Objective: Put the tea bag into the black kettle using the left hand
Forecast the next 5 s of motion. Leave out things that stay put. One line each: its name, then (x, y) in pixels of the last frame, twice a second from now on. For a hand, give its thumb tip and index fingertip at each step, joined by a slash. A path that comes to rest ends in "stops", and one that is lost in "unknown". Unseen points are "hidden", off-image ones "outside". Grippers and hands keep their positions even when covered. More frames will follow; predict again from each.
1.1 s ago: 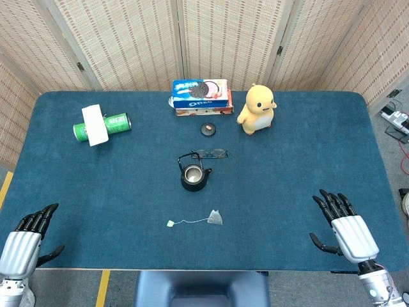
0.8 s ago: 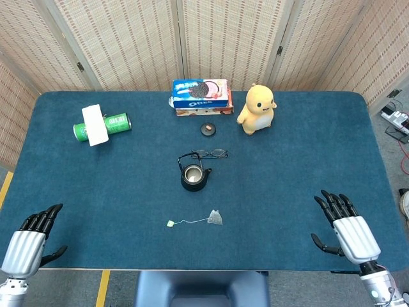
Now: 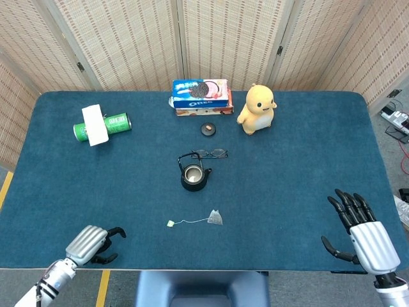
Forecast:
white tea bag with string and tag: (214, 218) (214, 218) (214, 218) (214, 218) (214, 218) (214, 218) (214, 218) (214, 218) (207, 215) (169, 192) (181, 175)
left robot hand: (117, 255)/(125, 237) (143, 238)/(150, 223) (159, 230)/(163, 218) (168, 229)/(172, 220) (171, 226)/(172, 220) (173, 225)/(173, 221) (172, 226)/(173, 222) (171, 223)/(171, 219) (166, 207)/(167, 203) (167, 177)/(168, 174) (179, 162)/(180, 159)
right robot hand: (322, 237)/(328, 197) (331, 241)/(339, 200) (340, 239)/(350, 197) (344, 239)/(356, 196) (347, 239)/(359, 196) (348, 239)/(360, 196) (348, 239)/(360, 196) (346, 238)/(359, 196) (344, 237)/(356, 195) (345, 235)/(357, 193) (353, 231)/(366, 189)

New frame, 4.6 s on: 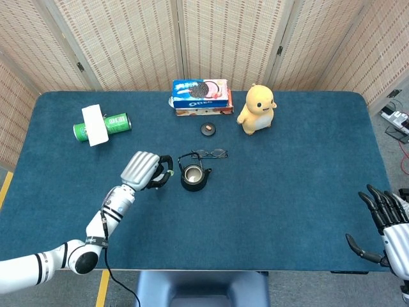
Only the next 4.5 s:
white tea bag with string and tag: (158, 177) (186, 175) (204, 171) (204, 167) (197, 167) (190, 171) (192, 176) stops
left robot hand: (169, 173)/(171, 169) (181, 160)/(182, 156) (185, 152)/(187, 148) (179, 152)/(180, 149) (172, 152)/(173, 148) (167, 160)/(169, 156) (170, 187)/(171, 183) (169, 212)/(174, 190) (138, 215)/(144, 172) (72, 230)/(67, 188)
right robot hand: (347, 234)/(359, 193) (354, 230)/(368, 188) (358, 226)/(373, 184) (356, 223)/(371, 183) (354, 222)/(368, 182) (352, 222)/(366, 182) (350, 224)/(364, 184) (349, 227)/(361, 186) (347, 228)/(359, 187) (336, 230)/(345, 190)

